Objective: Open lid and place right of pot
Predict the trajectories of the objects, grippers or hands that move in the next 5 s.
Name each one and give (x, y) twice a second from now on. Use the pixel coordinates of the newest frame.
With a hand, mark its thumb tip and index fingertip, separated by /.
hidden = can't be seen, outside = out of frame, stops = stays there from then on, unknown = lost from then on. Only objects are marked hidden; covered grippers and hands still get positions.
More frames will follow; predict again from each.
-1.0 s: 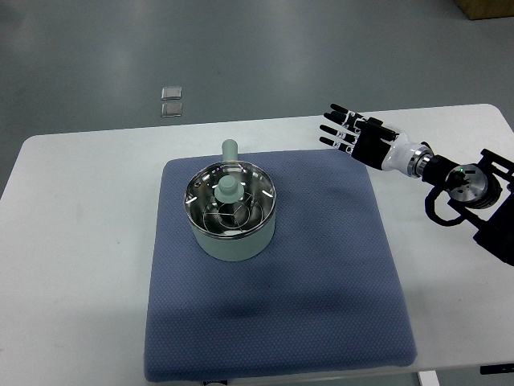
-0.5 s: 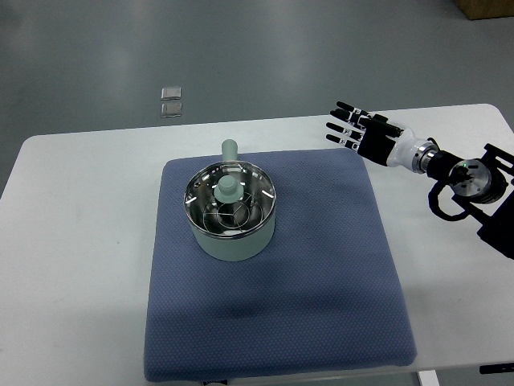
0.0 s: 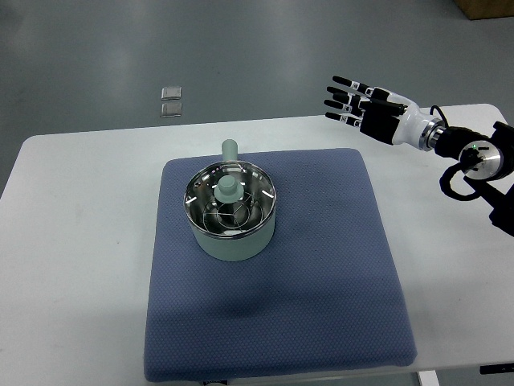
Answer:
black and white robot hand: (365, 93)/(333, 78) (306, 131)/(297, 113) (275, 171)/(234, 129) (258, 195)/(193, 169) (250, 198)/(184, 176) (250, 196)/(196, 183) (250, 195)/(206, 185) (246, 193)/(210, 187) (240, 192)/(212, 188) (237, 192)/(213, 189) (239, 182)/(216, 179)

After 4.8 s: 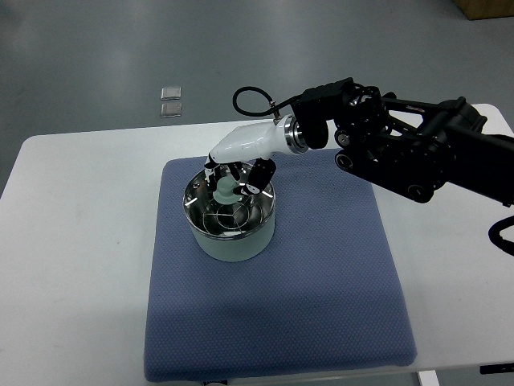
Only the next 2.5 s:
glass lid with green knob: (229, 198) (234, 180) (288, 156) (326, 187) (328, 204) (323, 214)
black and white robot hand: (236, 191)/(213, 188) (243, 170)/(220, 165) (297, 146)/(276, 140) (335, 178)/(315, 171) (342, 160)/(320, 146) (343, 128)/(319, 104)

